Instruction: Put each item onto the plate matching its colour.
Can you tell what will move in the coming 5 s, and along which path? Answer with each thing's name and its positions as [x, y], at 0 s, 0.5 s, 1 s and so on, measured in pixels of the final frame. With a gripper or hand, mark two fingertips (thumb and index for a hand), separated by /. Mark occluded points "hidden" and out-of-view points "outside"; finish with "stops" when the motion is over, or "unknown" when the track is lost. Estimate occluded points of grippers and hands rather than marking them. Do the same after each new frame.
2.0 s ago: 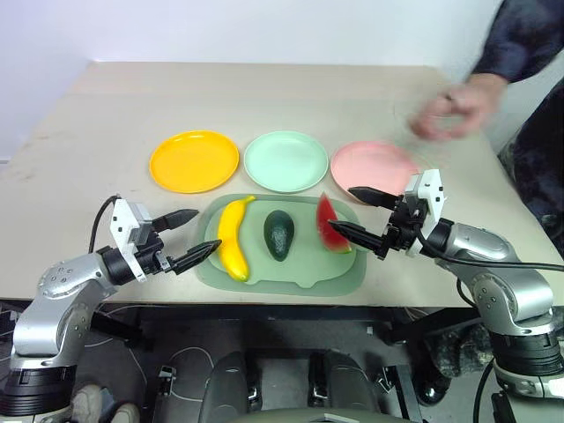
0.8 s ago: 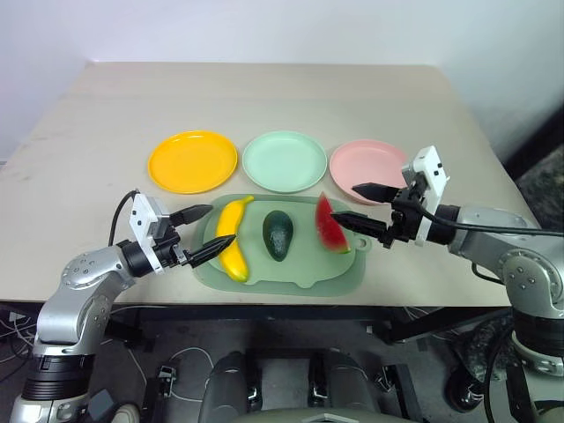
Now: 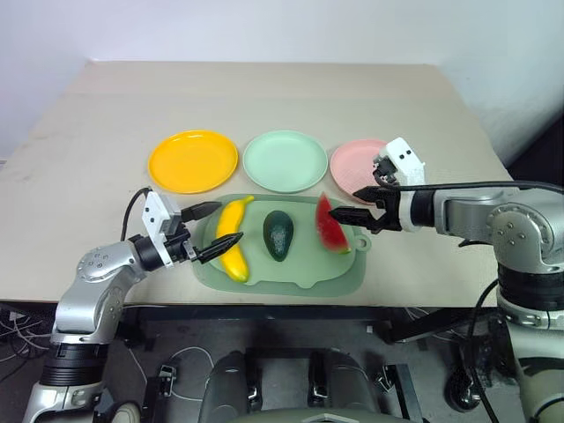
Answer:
red watermelon slice: [331, 226] [329, 226] [336, 212] [349, 182] [359, 152] [356, 158] stops
dark green avocado: [277, 234] [277, 234] [277, 234] [277, 234] [277, 234] [277, 234] [277, 234] [277, 234] [277, 234] [272, 222] [275, 184]
left gripper: [222, 204]/[243, 234] [224, 201]/[245, 231] [224, 199]/[246, 229] [223, 198]/[245, 227] [223, 197]/[245, 226] [219, 203]/[242, 232] [215, 200]/[239, 230] [213, 200]/[236, 230] [213, 201]/[236, 231] [211, 202]/[235, 231] [209, 201]/[232, 231]
right gripper: [352, 194]/[329, 212] [335, 214]/[310, 227] [335, 203]/[314, 214] [349, 173]/[330, 185] [360, 145]/[343, 155] [359, 147]/[344, 158] [374, 115]/[341, 131] [316, 197]/[292, 205] [279, 217]/[261, 226] [269, 216]/[256, 222] [271, 179]/[260, 185]
human hand: outside [530, 146]/[532, 158] [541, 149]/[543, 162] [548, 148]/[549, 161] [550, 145]/[553, 157] [547, 148]/[555, 160] outside outside outside outside outside

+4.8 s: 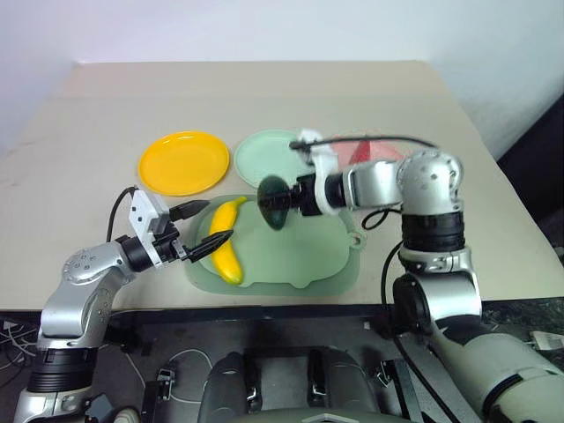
red watermelon slice: [360, 159] hidden hidden hidden [364, 161] [366, 163] stops
dark green avocado: [274, 202] [277, 157] [273, 161] [270, 165] [272, 168] [277, 169] [285, 169] stops
yellow banana: [229, 239] [229, 239] [229, 239] [229, 239] [229, 239] [229, 239] [229, 239] [226, 239] [216, 210] [201, 188] [185, 169]
left gripper: [210, 202]/[234, 231] [207, 201]/[231, 230] [202, 199]/[228, 227] [197, 198]/[225, 224] [192, 195]/[224, 218] [188, 193]/[224, 213] [206, 215]/[242, 223] [213, 232]/[241, 235] [204, 205]/[228, 207] [188, 184]/[212, 185] [172, 167]/[196, 167]
right gripper: [270, 197]/[258, 203] [273, 153]/[263, 160] [284, 142]/[265, 153] [294, 130]/[267, 146] [306, 153]/[280, 178] [316, 191]/[294, 226] [320, 188]/[300, 223] [322, 186]/[301, 220] [323, 180]/[300, 213] [323, 177]/[300, 209] [323, 175]/[300, 206]

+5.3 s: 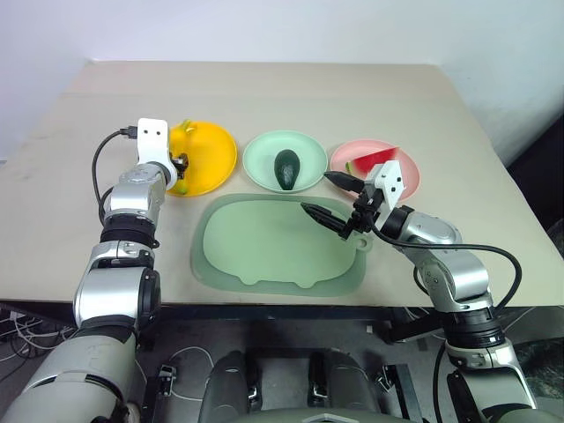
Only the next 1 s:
left gripper: [162, 157]/[186, 156] [166, 145]/[204, 145] [162, 162]/[199, 183]

